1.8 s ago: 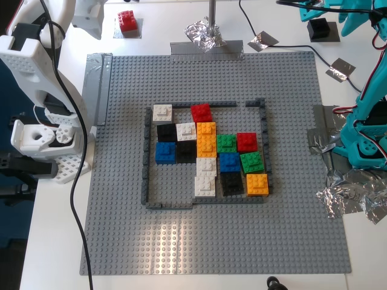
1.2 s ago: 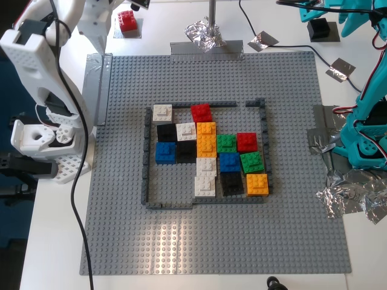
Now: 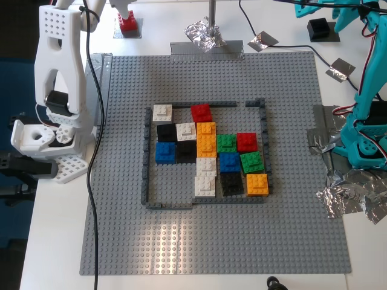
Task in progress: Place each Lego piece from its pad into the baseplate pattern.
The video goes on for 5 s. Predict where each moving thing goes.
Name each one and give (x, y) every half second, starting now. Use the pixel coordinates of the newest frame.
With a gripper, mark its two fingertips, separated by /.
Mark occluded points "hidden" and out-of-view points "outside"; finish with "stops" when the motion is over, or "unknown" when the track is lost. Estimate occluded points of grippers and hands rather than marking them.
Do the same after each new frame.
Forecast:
red Lego piece: (127, 21) (127, 21) (127, 21) (127, 21) (127, 24) (129, 28) (139, 43) (159, 72) (179, 102) (180, 110) (183, 113)
black Lego piece: (319, 28) (319, 28) (319, 29) (319, 30) (319, 29) (318, 22) (317, 18) hidden hidden (258, 87) (256, 106)
left white gripper: (126, 19)/(123, 8) (128, 19)/(124, 10) (129, 20)/(125, 12) (128, 22)/(125, 14) (128, 24)/(126, 17) (128, 29)/(129, 22) (137, 44)/(140, 37) (156, 72)/(162, 68) (175, 101)/(183, 99) (176, 109)/(185, 108) (179, 112)/(187, 111)
right teal gripper: (336, 32)/(334, 19) (327, 28)/(324, 15) (323, 30)/(319, 17) (321, 32)/(317, 22) (320, 30)/(318, 23) (319, 24)/(317, 16) (313, 26)/(310, 19) (299, 42)/(295, 36) (286, 57)/(279, 52) (266, 83)/(259, 78) (260, 106)/(252, 103)

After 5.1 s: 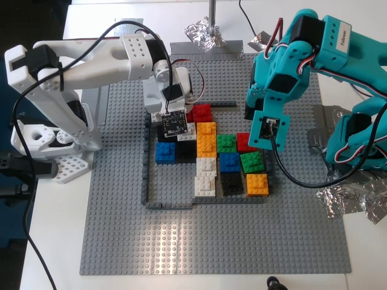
black Lego piece: (255, 111) hidden hidden hidden hidden hidden hidden hidden (225, 126) stops
left white gripper: (180, 113)/(188, 111) (175, 111)/(188, 108) (137, 78)/(145, 72) (99, 46)/(101, 36) (99, 37)/(96, 27) (99, 33)/(95, 23) stops
right teal gripper: (259, 111)/(251, 108) (241, 116)/(233, 115) (237, 119)/(229, 118) (233, 122)/(224, 121) (230, 124)/(222, 123) (229, 125)/(221, 124) (229, 126)/(219, 124) (232, 126)/(219, 124) (245, 80)/(233, 75) (301, 34)/(295, 23) (340, 28)/(337, 16)

